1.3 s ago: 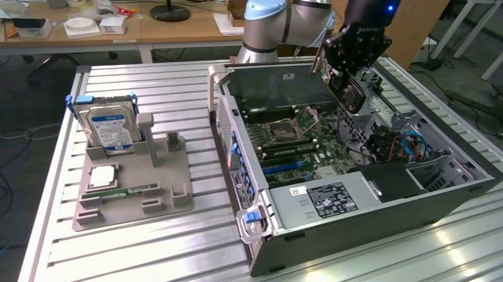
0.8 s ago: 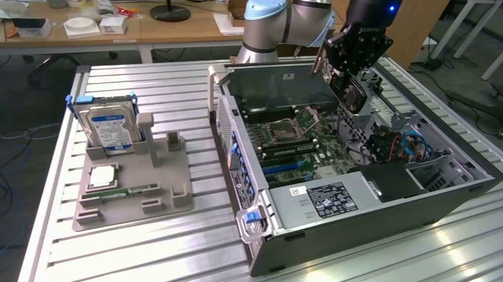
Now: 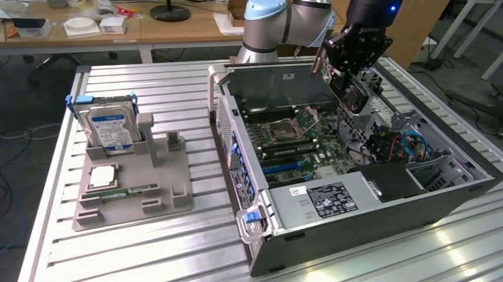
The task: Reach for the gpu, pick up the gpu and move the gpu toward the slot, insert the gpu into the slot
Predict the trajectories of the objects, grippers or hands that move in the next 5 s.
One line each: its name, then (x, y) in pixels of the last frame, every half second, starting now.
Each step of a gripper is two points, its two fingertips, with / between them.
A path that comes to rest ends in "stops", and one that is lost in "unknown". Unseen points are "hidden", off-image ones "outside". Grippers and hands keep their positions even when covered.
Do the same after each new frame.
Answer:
graphics card: (342, 85) (342, 85) (341, 85) (341, 85) (340, 85) (339, 85) (338, 86) (337, 87) (335, 88) stops
gripper: (346, 85)/(339, 87) (346, 85)/(340, 87) (346, 85)/(340, 87) (346, 85)/(340, 87) (346, 85)/(341, 87) (345, 85)/(341, 88) (344, 88)/(340, 91) (342, 91)/(339, 95) (341, 93)/(339, 97) stops

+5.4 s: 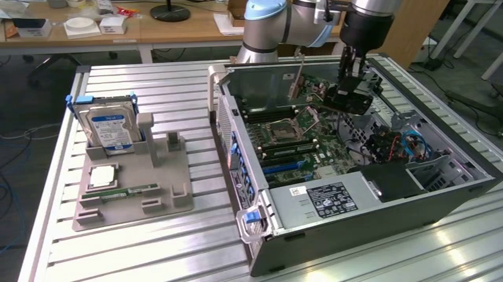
graphics card: (332, 91) (331, 93) (331, 94) (330, 96) (330, 97) (330, 99) (330, 100) (328, 101) (319, 104) (309, 107) (308, 110)
gripper: (338, 96)/(338, 101) (337, 98)/(337, 103) (336, 99)/(337, 104) (335, 100)/(337, 105) (334, 101)/(337, 106) (336, 101)/(339, 106) (336, 102)/(339, 107) (334, 102)/(337, 107) (322, 105)/(325, 110) (314, 106)/(317, 112) (315, 111)/(318, 116)

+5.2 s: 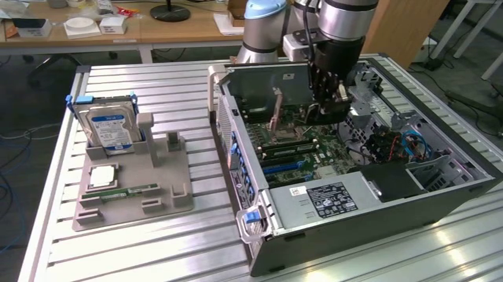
graphics card: (309, 114) (307, 116) (305, 121) (304, 126) (302, 130) (300, 133) (298, 136) (297, 138) (295, 139) (292, 140) (292, 142)
gripper: (316, 114)/(319, 119) (313, 117)/(317, 122) (311, 121)/(314, 126) (310, 126)/(313, 131) (309, 129)/(312, 135) (308, 132)/(311, 138) (305, 134)/(308, 140) (304, 136)/(307, 142) (303, 137)/(306, 143) (298, 139)/(301, 145) (298, 141)/(301, 147)

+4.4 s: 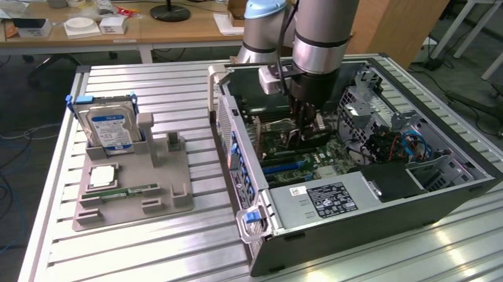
graphics card: (292, 139) (292, 141) (291, 143) (291, 145) (289, 148) (288, 150) (287, 151) stops
gripper: (298, 139)/(301, 145) (297, 140)/(301, 146) (297, 143)/(300, 149) (296, 145)/(299, 151) (295, 147)/(298, 153) (294, 148)/(297, 154) (293, 149)/(296, 155) stops

